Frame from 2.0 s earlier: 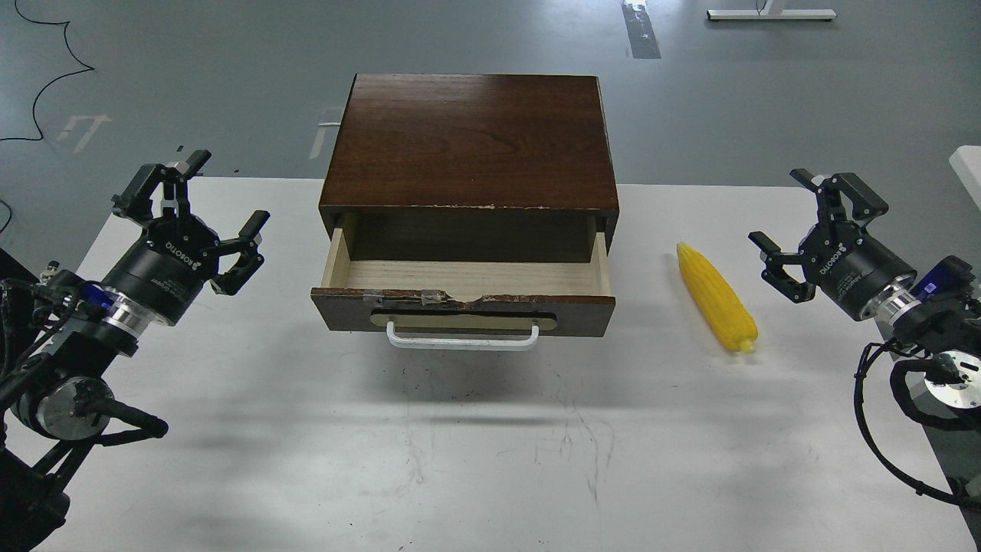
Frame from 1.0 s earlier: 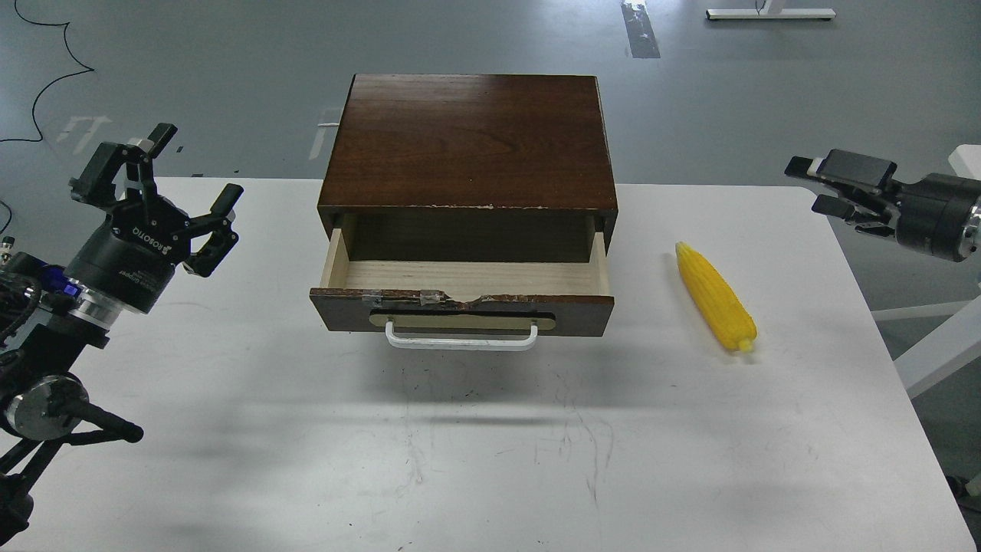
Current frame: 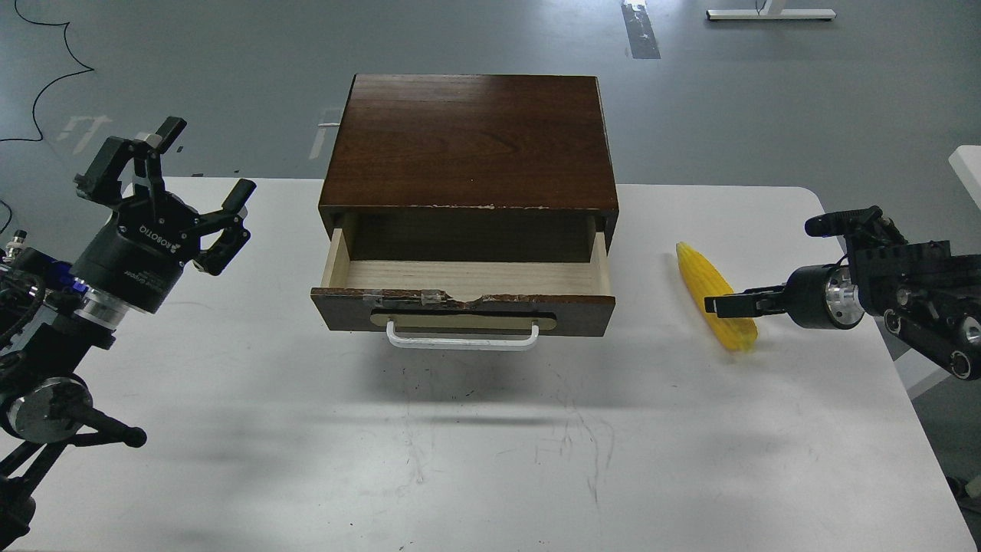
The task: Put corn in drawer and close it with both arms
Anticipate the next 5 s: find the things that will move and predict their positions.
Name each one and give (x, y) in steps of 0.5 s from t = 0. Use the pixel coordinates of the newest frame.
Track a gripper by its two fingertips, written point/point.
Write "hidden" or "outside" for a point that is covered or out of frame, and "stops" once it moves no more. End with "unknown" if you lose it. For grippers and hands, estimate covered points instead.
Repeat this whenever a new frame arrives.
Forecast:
yellow corn cob: (717, 297) (719, 299) (651, 45) (421, 151) (432, 200) (451, 247) (469, 274) stops
robot's left gripper: (186, 120)/(253, 177) (184, 121)/(252, 178) (181, 119)/(249, 176) (176, 108)/(247, 167) (173, 104)/(244, 164) (172, 104)/(244, 163) (173, 104)/(244, 164) (174, 105)/(246, 164) (172, 98)/(244, 158) (317, 73)/(342, 118) (549, 298)/(531, 254)
robot's right gripper: (714, 306)/(752, 301) (731, 324)/(732, 324) (655, 73)/(656, 73) (461, 186)/(463, 184) (510, 249)/(512, 244) (494, 289)/(507, 248) (493, 275)/(507, 230) (540, 61)/(586, 54) (729, 121)/(716, 178) (767, 190)/(734, 244) (764, 196)/(731, 250)

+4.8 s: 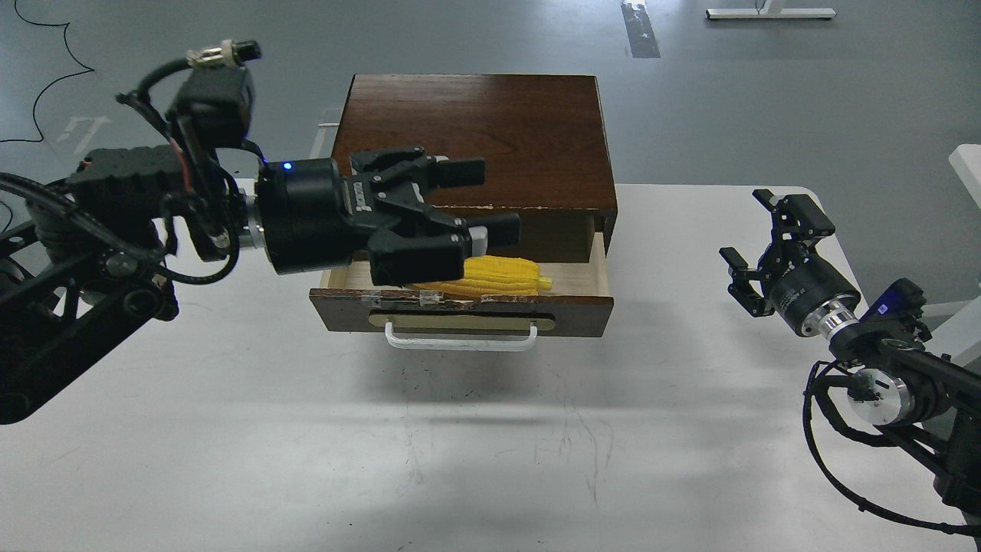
yellow corn cob: (469, 274) (469, 274) (469, 274) (469, 274) (469, 274) (468, 272) (468, 269) (469, 266) (469, 264) (469, 260) (470, 247)
wooden drawer with white handle: (464, 281) (464, 281) (464, 281) (464, 281) (464, 281) (464, 278) (464, 275) (464, 272) (464, 270) (466, 265) (466, 253)
robot's left gripper: (524, 244)/(495, 192) (553, 421)/(553, 421) (512, 403)/(512, 403) (482, 371)/(482, 371) (479, 369)/(479, 369) (480, 361)/(480, 361) (480, 343)/(480, 343) (482, 343)/(482, 343) (485, 348)/(485, 348) (474, 340)/(474, 340) (462, 321)/(462, 321)
robot's right gripper: (764, 195)/(731, 248) (763, 206)/(731, 259) (764, 210)/(733, 263) stops

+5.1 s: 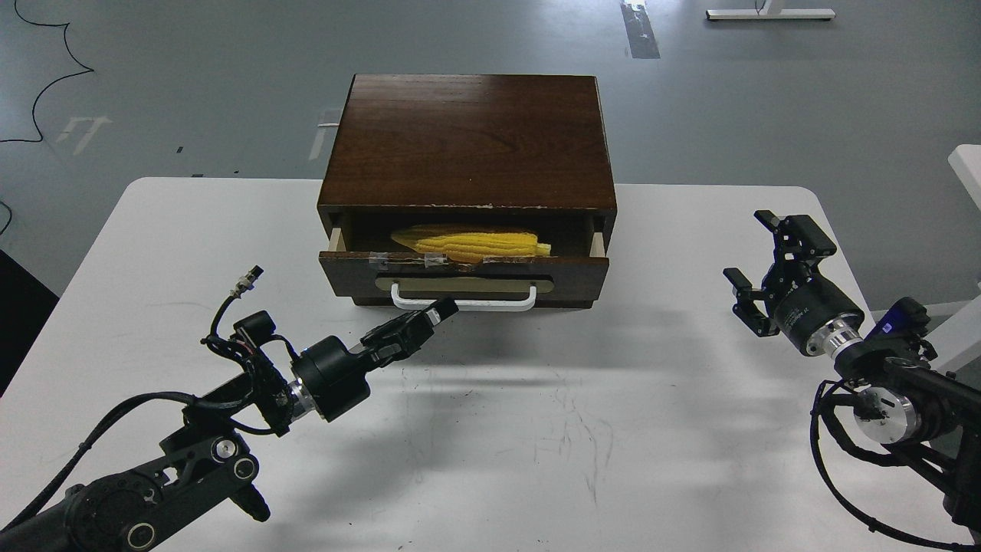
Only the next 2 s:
wooden drawer with white handle: (466, 250) (467, 225) (468, 217) stops
robot's left gripper: (459, 317)/(459, 317) (449, 283)/(449, 283) (449, 272)/(449, 272) (468, 287)/(468, 287) (419, 230)/(422, 264)

